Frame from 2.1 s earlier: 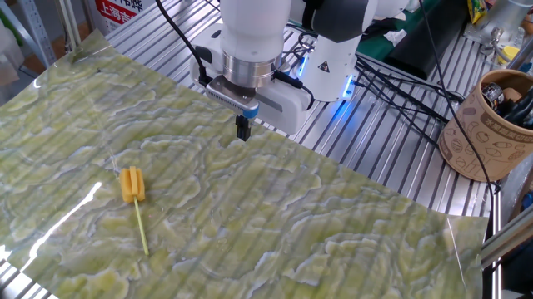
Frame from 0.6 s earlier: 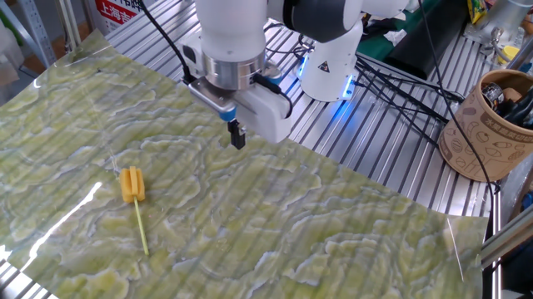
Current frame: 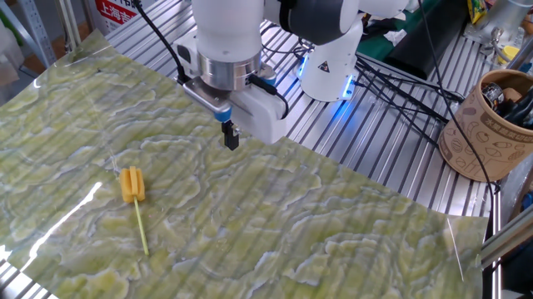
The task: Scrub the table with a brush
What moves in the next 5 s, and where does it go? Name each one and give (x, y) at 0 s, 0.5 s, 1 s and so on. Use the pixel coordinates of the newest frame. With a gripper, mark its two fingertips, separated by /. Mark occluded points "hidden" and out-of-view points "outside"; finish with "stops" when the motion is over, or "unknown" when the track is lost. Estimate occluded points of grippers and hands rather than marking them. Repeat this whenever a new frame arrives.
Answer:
gripper: (231, 146)/(231, 146) (231, 146)/(231, 146) (231, 146)/(231, 146) (226, 150)/(226, 150) (210, 162)/(210, 162) (189, 176)/(189, 176) (178, 182)/(178, 182) (171, 190)/(171, 190) (169, 192)/(169, 192) (158, 199)/(158, 199) (157, 201)/(157, 201)

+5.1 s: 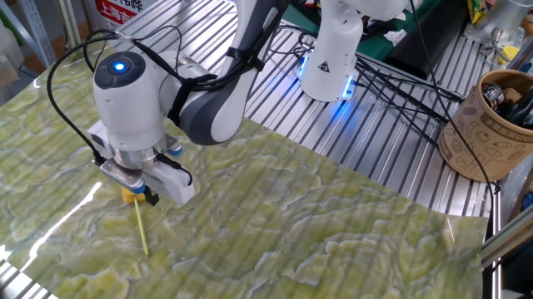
gripper: (153, 201)/(153, 201) (152, 201)/(152, 201) (152, 199)/(152, 199) (153, 198)/(153, 198) (152, 199)/(152, 199) (152, 199)/(152, 199) (152, 199)/(152, 199) (135, 193)/(159, 208) (126, 202)/(158, 220) (125, 208)/(157, 225) (126, 213)/(157, 230)

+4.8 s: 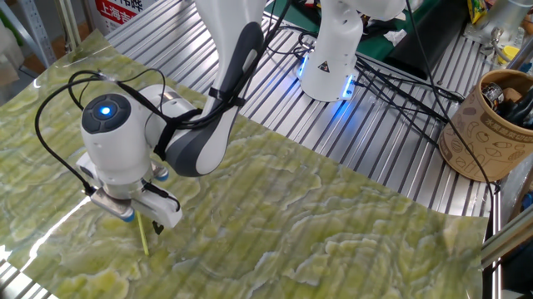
yellow sponge brush with green handle: (137, 208) (137, 208) (137, 208) (137, 208) (142, 208) (152, 209) (144, 211) (143, 212) (141, 214) (151, 223) (163, 228)
gripper: (126, 211)/(157, 229) (126, 214)/(157, 231) (126, 214)/(158, 231) (126, 214)/(158, 231) (126, 214)/(158, 231) (141, 222)/(142, 222) (133, 223)/(133, 223) (132, 225)/(132, 225) (129, 227)/(129, 227) (141, 234)/(141, 234) (153, 238)/(153, 238)

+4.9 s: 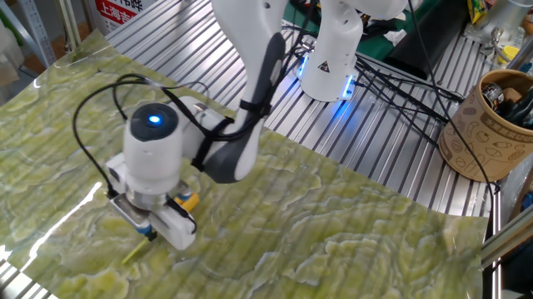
yellow sponge brush with green handle: (161, 228) (173, 232) (186, 235) (191, 238) (193, 243) (189, 248) (187, 246) (187, 245) (184, 242) (172, 233) (157, 222)
gripper: (148, 236)/(149, 236) (164, 241)/(164, 241) (172, 244)/(172, 244) (177, 246)/(177, 246) (179, 250)/(179, 250) (176, 256)/(176, 256) (173, 256)/(173, 256) (173, 254)/(173, 254) (173, 252)/(173, 252) (162, 244)/(162, 244) (147, 233)/(147, 233)

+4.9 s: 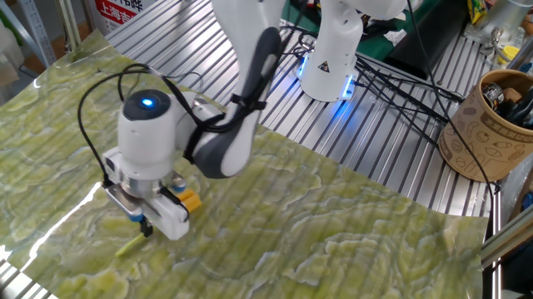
yellow sponge brush with green handle: (159, 223) (149, 216) (146, 213) (147, 213) (147, 213) (148, 213) (157, 216) (172, 222) (187, 229) (202, 238) (203, 247)
gripper: (147, 233)/(147, 233) (135, 226)/(135, 226) (133, 222)/(133, 222) (134, 222)/(134, 222) (134, 222)/(134, 222) (135, 223)/(135, 223) (143, 225)/(143, 225) (157, 230)/(157, 230) (178, 239)/(178, 239) (193, 249)/(193, 249) (198, 258)/(198, 258)

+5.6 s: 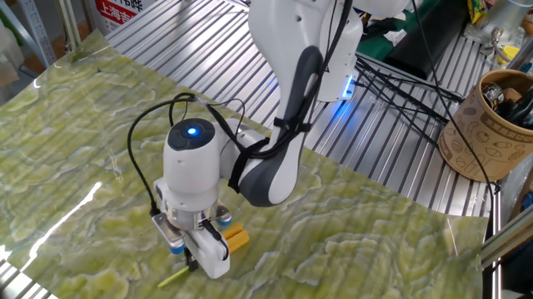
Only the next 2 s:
yellow sponge brush with green handle: (204, 257) (197, 253) (177, 238) (154, 223) (156, 225)
gripper: (191, 266)/(191, 266) (189, 266)/(189, 266) (164, 247)/(164, 247) (143, 233)/(143, 233) (141, 233)/(141, 233)

